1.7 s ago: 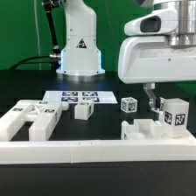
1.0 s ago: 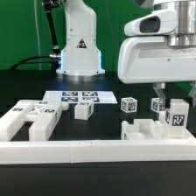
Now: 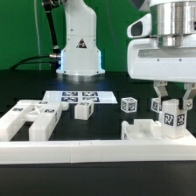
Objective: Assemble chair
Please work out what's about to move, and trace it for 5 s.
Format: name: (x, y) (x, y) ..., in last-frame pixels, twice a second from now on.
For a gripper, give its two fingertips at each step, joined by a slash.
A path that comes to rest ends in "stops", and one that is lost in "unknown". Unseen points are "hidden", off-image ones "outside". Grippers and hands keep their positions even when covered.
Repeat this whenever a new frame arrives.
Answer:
gripper: (169, 106)/(182, 109) (170, 106)/(180, 109) (160, 106)/(192, 110) (157, 108)/(194, 108) (155, 110)/(192, 108) (165, 110)/(181, 109) (164, 109)/(181, 109) (165, 108)/(181, 110) (171, 107)/(181, 110) (172, 107)/(183, 111) (164, 106)/(194, 110)

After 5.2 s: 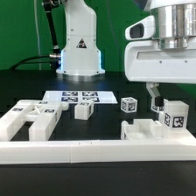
gripper: (162, 107)/outside (159, 107)/outside (156, 110)/(193, 108) (166, 110)/(183, 109) (165, 109)/(182, 110) (168, 108)/(182, 111) (168, 107)/(183, 111) (161, 106)/(194, 110) (158, 108)/outside (157, 109)/(193, 108) (166, 109)/(184, 108)

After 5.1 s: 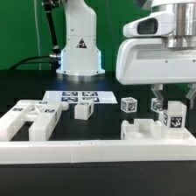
white chair leg: (175, 122) (160, 121) (156, 121) (155, 121) stops
white chair seat: (154, 135) (140, 133) (138, 133) stops
gripper: (167, 109)/(183, 108) (155, 107)/(172, 109) (142, 105)/(170, 109) (121, 88)/(158, 92) (114, 89)/(150, 92) (96, 88)/(131, 90) (70, 91)/(102, 93) (67, 93)/(99, 96) (62, 95)/(92, 98) (57, 96)/(86, 98) (58, 94)/(87, 97)

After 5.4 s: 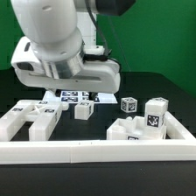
white chair leg: (85, 109) (85, 109) (85, 109) (85, 109) (85, 109) (84, 109) (84, 109) (84, 108) (86, 103) (87, 98) (93, 96)
gripper: (60, 96)/(88, 99) (63, 97)/(92, 99) (67, 100)/(95, 102) (66, 101)/(95, 103) (68, 105)/(96, 106) (68, 107)/(95, 109) (72, 110)/(96, 112) (77, 110)/(89, 111) (80, 100)/(93, 101) (81, 96)/(94, 97) (87, 90)/(101, 90)

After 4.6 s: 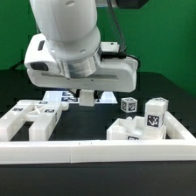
white chair leg: (155, 121) (155, 121) (155, 121) (155, 121) (155, 121) (155, 121) (155, 121) (155, 117) (156, 116) stops
white chair leg: (88, 97) (94, 96) (101, 94) (103, 96) (104, 97) (107, 98) (114, 99) (120, 110) (120, 109) (121, 111) (120, 111)
gripper: (81, 97)/(94, 98) (89, 88)/(104, 88) (92, 89)/(108, 89) (93, 90)/(110, 90) (96, 88)/(113, 88) (102, 85)/(119, 85) (113, 88)/(129, 89) (112, 97)/(129, 98) (112, 97)/(129, 98) (114, 99)/(130, 100) (106, 100)/(137, 102)

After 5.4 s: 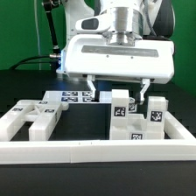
white chair leg: (156, 116) (156, 116) (156, 116) (156, 116) (156, 116) (156, 116) (159, 116) (167, 117) stops
white chair seat: (137, 130) (137, 130) (137, 130) (137, 130) (137, 130) (137, 130) (139, 130) (146, 130) stops
white chair leg: (120, 111) (120, 111) (120, 111) (120, 111) (120, 111) (118, 111) (120, 111) (126, 111) (129, 111) stops
gripper: (100, 101)/(136, 103) (99, 87)/(135, 89) (101, 96)/(137, 97) (99, 98)/(135, 97) (100, 99)/(135, 99) (109, 99)/(126, 99) (114, 98)/(128, 100) (122, 98)/(131, 101) (128, 98)/(131, 102) (122, 95)/(137, 104) (114, 97)/(145, 102)

